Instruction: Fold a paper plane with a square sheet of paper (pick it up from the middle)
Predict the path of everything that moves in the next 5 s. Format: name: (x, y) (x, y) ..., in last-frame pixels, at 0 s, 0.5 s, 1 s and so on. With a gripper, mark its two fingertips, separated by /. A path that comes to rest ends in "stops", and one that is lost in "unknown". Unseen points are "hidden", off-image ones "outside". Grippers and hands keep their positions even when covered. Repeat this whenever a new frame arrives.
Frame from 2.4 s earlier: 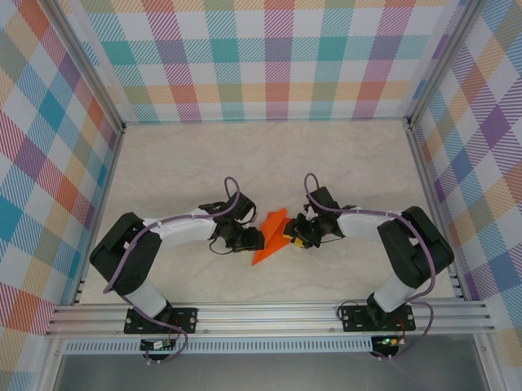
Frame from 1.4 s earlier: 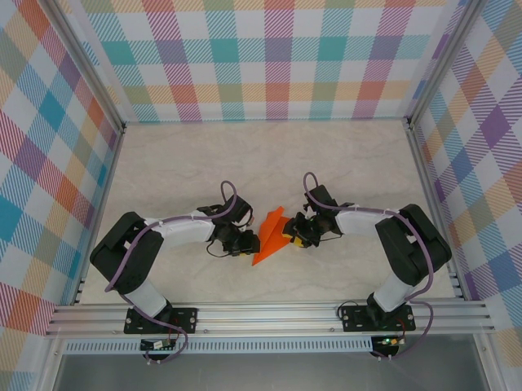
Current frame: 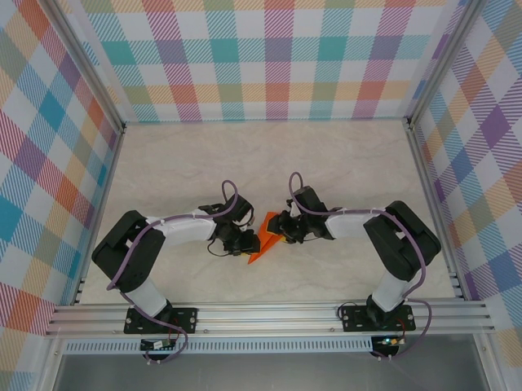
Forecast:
orange folded paper: (268, 234) (270, 231) (277, 235) (284, 239) (276, 237) (271, 236) (273, 236) stops
robot's left gripper: (251, 253)/(258, 252) (250, 245)/(257, 244) (221, 235)/(230, 233) (204, 234)/(214, 230) (213, 241)/(225, 238) (235, 247)/(246, 243) (239, 248)/(250, 245) (244, 247)/(254, 244) (240, 244)/(250, 241) (242, 247)/(253, 243) (251, 244)/(262, 240)
robot's right gripper: (267, 231)/(273, 235) (272, 229)/(272, 229) (303, 210)/(304, 210) (283, 232)/(287, 231) (260, 229)/(281, 227) (273, 224)/(287, 227) (277, 224)/(279, 225) (282, 224)/(290, 229) (276, 235)/(277, 235) (275, 247)/(275, 247) (283, 252)/(284, 252)

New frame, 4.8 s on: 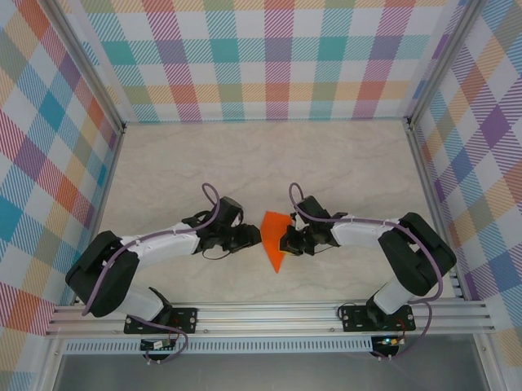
robot's left gripper: (249, 244)/(259, 240) (256, 245)/(267, 241) (261, 243)/(271, 238) (265, 242)/(273, 237) (270, 236)/(271, 236) (262, 233)/(262, 233) (262, 233)/(262, 233) (258, 237)/(264, 234) (256, 236)/(262, 233) (261, 233)/(262, 232) (261, 232)/(262, 231)
robot's right gripper: (280, 249)/(281, 250) (283, 252)/(284, 252) (284, 251)/(284, 252) (284, 251)/(285, 252) (284, 250)/(286, 251) (282, 239)/(284, 240) (278, 237)/(279, 238) (275, 243)/(275, 243) (275, 243)/(275, 243) (273, 241)/(277, 243) (284, 232)/(291, 232)

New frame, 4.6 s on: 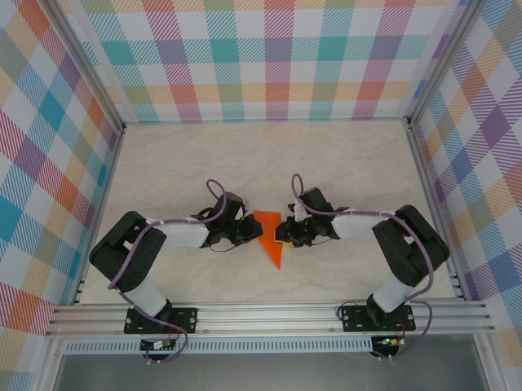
robot's left gripper: (261, 233)/(262, 232) (261, 232)/(262, 231) (261, 232)/(262, 231) (263, 230)/(264, 230) (262, 232)/(263, 231) (262, 232)/(263, 231) (261, 232)/(264, 230) (241, 220)/(253, 213) (247, 227)/(257, 221) (254, 230)/(265, 224) (247, 229)/(264, 216)
robot's right gripper: (274, 239)/(278, 241) (287, 235)/(294, 234) (274, 257)/(284, 250) (266, 259)/(275, 252) (269, 253)/(274, 249) (269, 252)/(274, 248) stops

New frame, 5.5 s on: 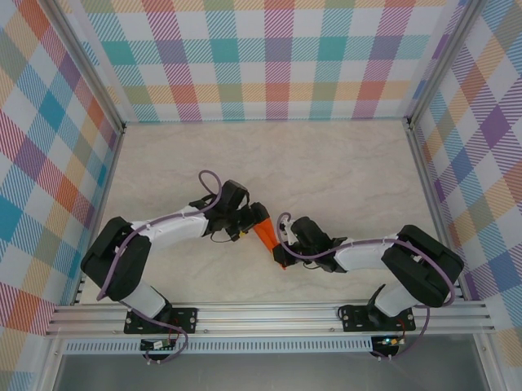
robot's left gripper: (248, 231)/(266, 218) (251, 234)/(260, 228) (255, 232)/(255, 232) (256, 231)/(256, 231) (257, 231)/(257, 231) (253, 232)/(258, 229) (236, 224)/(252, 215) (235, 235)/(244, 229) (247, 233)/(255, 228) (258, 232)/(265, 227) (263, 235)/(271, 230)

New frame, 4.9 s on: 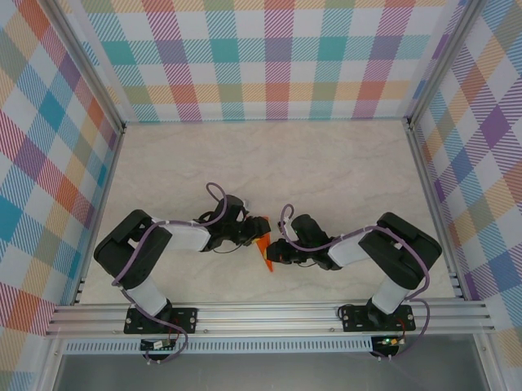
robot's left gripper: (263, 235)/(271, 230) (264, 235)/(272, 230) (261, 221)/(271, 216) (262, 229)/(272, 224) (264, 234)/(274, 228) stops
robot's right gripper: (264, 255)/(266, 256) (267, 254)/(269, 254) (271, 254)/(271, 255) (269, 255)/(270, 255) (269, 254)/(269, 255) (270, 255)/(271, 255) (271, 258)/(272, 258) (274, 263)/(275, 264) (274, 267)/(274, 267) (274, 257)/(276, 258) (269, 260)/(270, 260)

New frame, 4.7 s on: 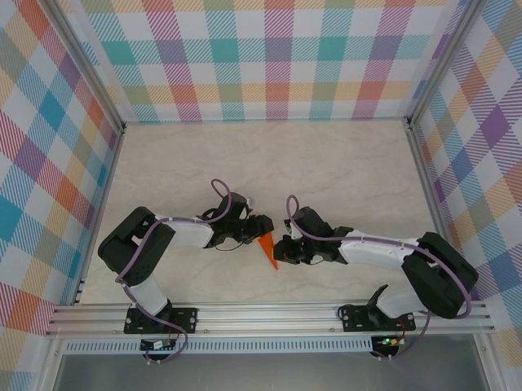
robot's left gripper: (264, 234)/(274, 229) (264, 234)/(273, 229) (264, 234)/(273, 229) (264, 234)/(273, 229) (264, 234)/(273, 229) (264, 234)/(273, 229) (264, 234)/(274, 229) (262, 234)/(272, 230) (263, 228)/(274, 224) (256, 229)/(263, 227) (256, 231)/(262, 229)
robot's right gripper: (273, 257)/(274, 257) (269, 263)/(270, 263) (271, 268)/(272, 268) (279, 272)/(280, 273) (265, 252)/(267, 252) (269, 257)/(270, 258) (262, 250)/(263, 250) stops

